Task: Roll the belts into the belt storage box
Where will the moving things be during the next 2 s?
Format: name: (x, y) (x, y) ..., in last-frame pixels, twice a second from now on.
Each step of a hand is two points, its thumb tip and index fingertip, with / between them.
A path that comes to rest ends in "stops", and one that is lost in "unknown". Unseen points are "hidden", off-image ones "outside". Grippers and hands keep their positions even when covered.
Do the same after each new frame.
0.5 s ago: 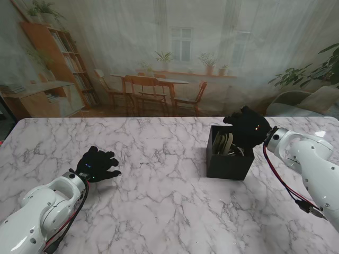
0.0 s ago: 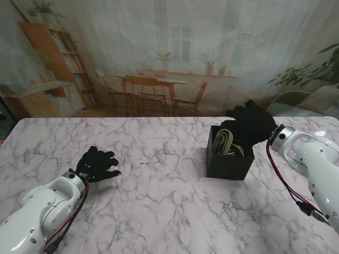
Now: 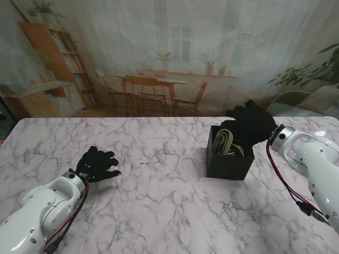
left hand: (120, 173)/(118, 164) (123, 172)/(123, 159) (129, 171)/(130, 156) (133, 169)/(135, 154) (132, 167)/(134, 153)
right hand: (235, 144)/(221, 125) (208, 151)/(198, 132) (182, 162)/(175, 142) (172, 169)/(169, 152) (176, 168)/(175, 153)

